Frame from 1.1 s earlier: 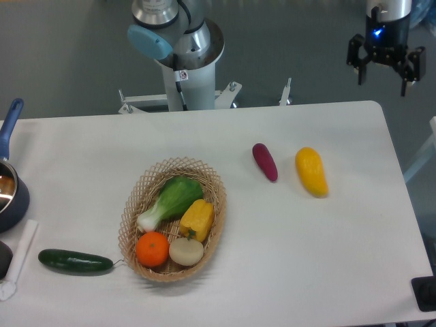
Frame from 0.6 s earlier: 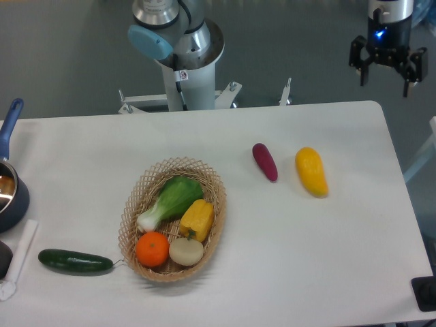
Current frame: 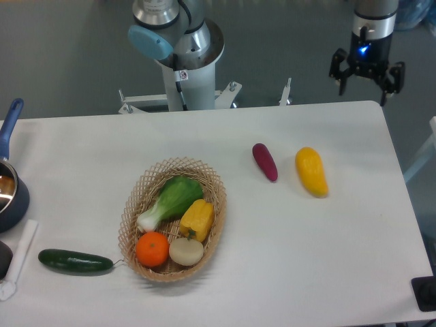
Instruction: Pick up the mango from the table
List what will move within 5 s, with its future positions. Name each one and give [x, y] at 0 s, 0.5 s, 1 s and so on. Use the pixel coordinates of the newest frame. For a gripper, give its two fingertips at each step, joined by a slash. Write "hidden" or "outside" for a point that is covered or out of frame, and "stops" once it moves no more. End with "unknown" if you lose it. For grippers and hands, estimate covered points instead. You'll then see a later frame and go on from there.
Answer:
yellow mango: [311, 172] [311, 172] [311, 172] [311, 172] [311, 172] [312, 172] [314, 175] [322, 175] [344, 170] [361, 156] [369, 152]
gripper: [381, 104]/[344, 93] [358, 126]/[321, 121] [343, 162]/[309, 157] [336, 168]/[303, 165] [333, 170]/[300, 167] [332, 169]/[298, 166] [327, 170]/[302, 167] [326, 170]/[311, 169] [355, 170]/[338, 169] [371, 149]/[351, 149] [379, 148]/[358, 149]

